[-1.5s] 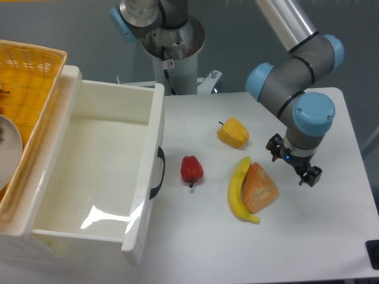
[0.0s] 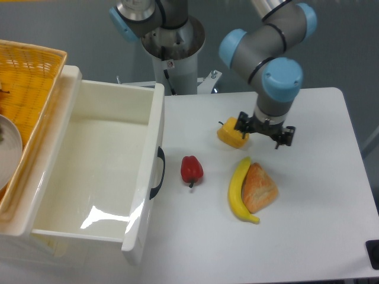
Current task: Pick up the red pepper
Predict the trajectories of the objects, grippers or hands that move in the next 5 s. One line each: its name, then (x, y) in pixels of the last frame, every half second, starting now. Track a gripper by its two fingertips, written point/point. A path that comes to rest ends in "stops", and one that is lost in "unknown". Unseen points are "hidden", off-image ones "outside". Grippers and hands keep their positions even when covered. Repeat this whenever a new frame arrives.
gripper: (280, 145)/(250, 135) (243, 149)/(214, 140) (223, 149)/(195, 138) (222, 153)/(195, 142) (221, 159)/(195, 147) (218, 163)/(192, 151) (214, 168)/(188, 157) (211, 170)/(185, 160) (208, 173)/(182, 163) (207, 174)/(181, 164) (205, 175)/(180, 165)

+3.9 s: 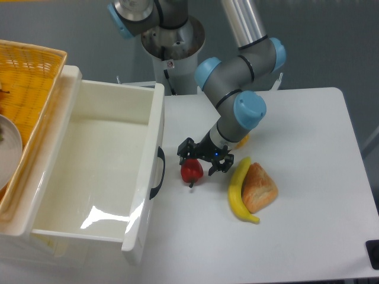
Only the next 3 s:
red pepper: (192, 170) (192, 170) (193, 171) (193, 172) (206, 171) (236, 168) (269, 164)
gripper: (208, 172)/(182, 162) (208, 174)/(181, 164) (205, 175)/(180, 165) (200, 175)/(185, 169) (205, 174)/(199, 172) (236, 169)/(229, 168) (271, 166)/(264, 164)

